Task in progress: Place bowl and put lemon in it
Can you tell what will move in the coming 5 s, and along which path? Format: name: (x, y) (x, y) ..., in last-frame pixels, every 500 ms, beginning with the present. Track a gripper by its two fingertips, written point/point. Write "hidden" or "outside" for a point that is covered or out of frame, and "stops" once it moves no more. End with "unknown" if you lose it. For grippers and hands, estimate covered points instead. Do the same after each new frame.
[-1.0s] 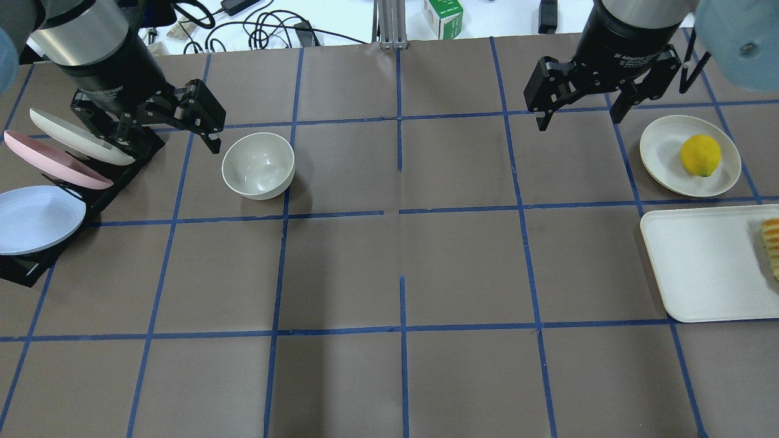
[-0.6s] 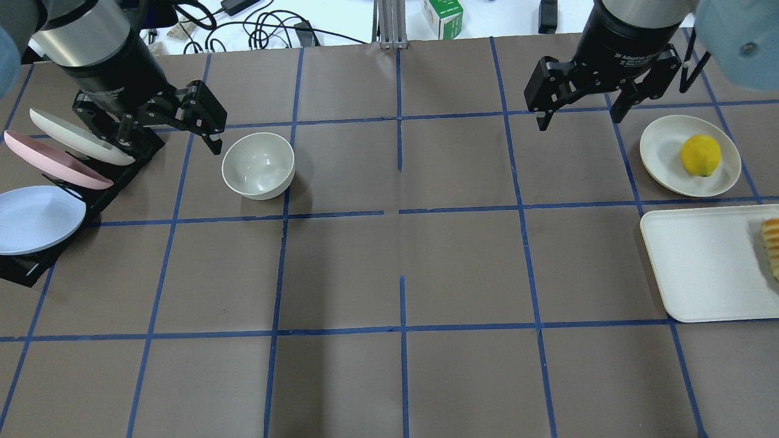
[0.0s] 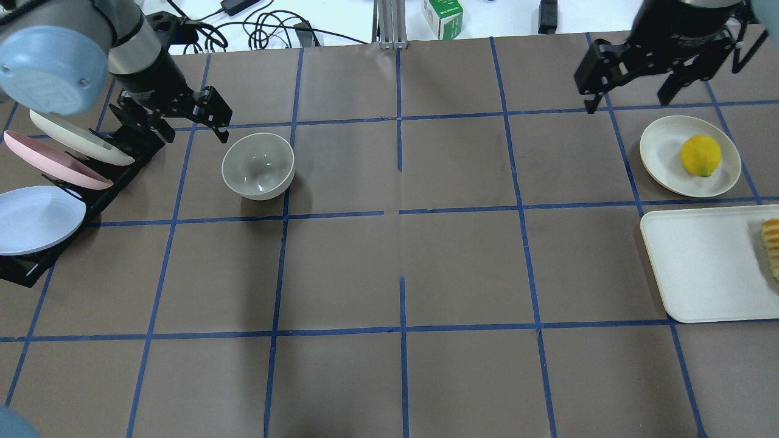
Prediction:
white bowl: (258, 165) (258, 165) (258, 165) (261, 164) (268, 160) (275, 157) (345, 173) (393, 186) stops
yellow lemon: (700, 155) (700, 155) (700, 155) (700, 155) (701, 155) (702, 156) (746, 132) (769, 117) (732, 116) (629, 111) (467, 127)
robot's left gripper: (172, 137)/(222, 137) (195, 150)/(236, 149) (209, 165)/(245, 162) (226, 174)/(239, 173) (231, 170)/(231, 170) (256, 164)/(256, 164) (339, 183)/(339, 183) (361, 199)/(361, 199) (360, 199)/(364, 198) (303, 173)/(341, 166) (204, 154)/(256, 152)
robot's right gripper: (592, 108)/(660, 101) (744, 106)/outside (758, 122)/outside (703, 147)/(745, 139) (686, 157)/(724, 150) (689, 155)/(713, 150) (730, 126)/(759, 122) outside (700, 115)/(740, 111) (555, 115)/(595, 112) (436, 131)/(472, 131)

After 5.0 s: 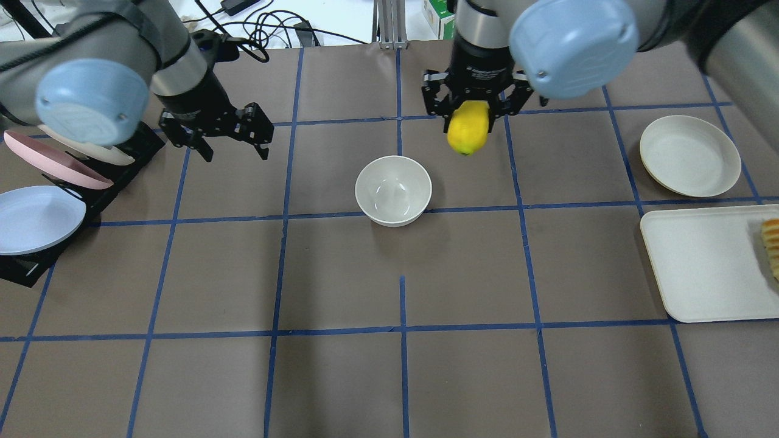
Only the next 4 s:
yellow lemon: (467, 127) (419, 142) (388, 185) (390, 195) stops
robot's left gripper: (204, 154)/(256, 152) (169, 144)/(229, 143) (167, 135)/(228, 133) stops
robot's right gripper: (436, 131)/(472, 131) (385, 157)/(416, 156) (376, 187)/(404, 185) (378, 201)/(405, 198) (371, 189)/(414, 184) (381, 161)/(438, 156) (431, 142)/(496, 141) (542, 112)/(610, 112) (560, 113)/(628, 111)

